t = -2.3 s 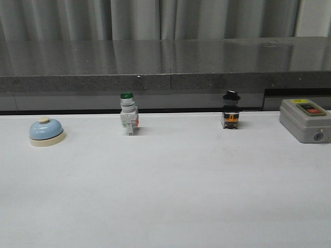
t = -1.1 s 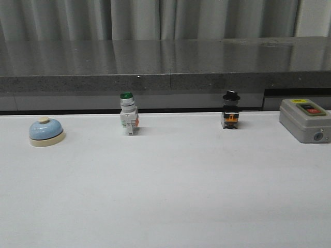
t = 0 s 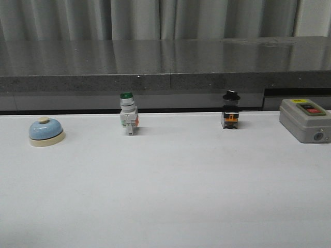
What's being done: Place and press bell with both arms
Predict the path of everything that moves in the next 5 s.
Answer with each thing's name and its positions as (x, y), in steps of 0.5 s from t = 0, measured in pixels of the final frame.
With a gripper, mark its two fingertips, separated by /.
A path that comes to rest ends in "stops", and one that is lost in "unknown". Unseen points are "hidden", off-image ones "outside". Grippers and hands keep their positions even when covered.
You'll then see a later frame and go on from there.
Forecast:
blue and cream bell: (47, 132) (47, 132) (47, 132) (47, 132) (47, 132) (47, 132) (48, 112) (80, 97) (146, 115) (177, 152) (177, 156)
robot's left gripper: outside outside (12, 87)/(50, 83) (31, 119)/(65, 116) (34, 134)/(67, 132) (38, 134)/(62, 132) (37, 130)/(59, 129) (65, 81)/(88, 82) (153, 112)/(177, 117) (170, 158)/(193, 167) (165, 160)/(201, 174)

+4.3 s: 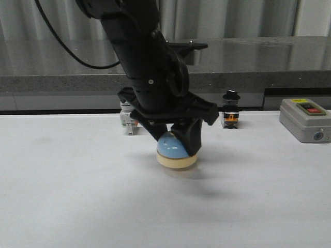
blue and cream bell: (176, 150) (177, 154) (178, 158) stops
robot's left gripper: (170, 146)/(193, 154) (170, 158)/(195, 167) (165, 154)/(202, 167) (149, 72)/(190, 76) (13, 28)/(55, 25) outside outside outside outside outside outside

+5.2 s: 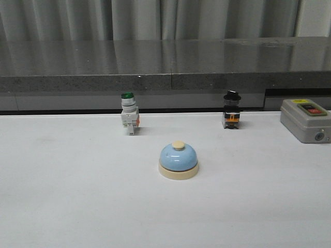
robot's right gripper: outside outside outside outside outside outside outside (276, 77)/(276, 77) (201, 115)/(201, 115) (182, 129)/(182, 129) (180, 146)/(180, 146)

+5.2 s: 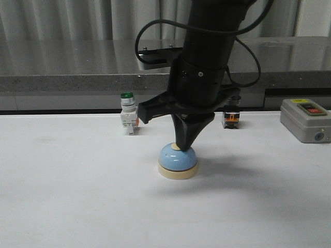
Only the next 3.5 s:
robot's right gripper: (182, 148)/(182, 148) (202, 73)/(202, 73) outside outside outside outside outside outside

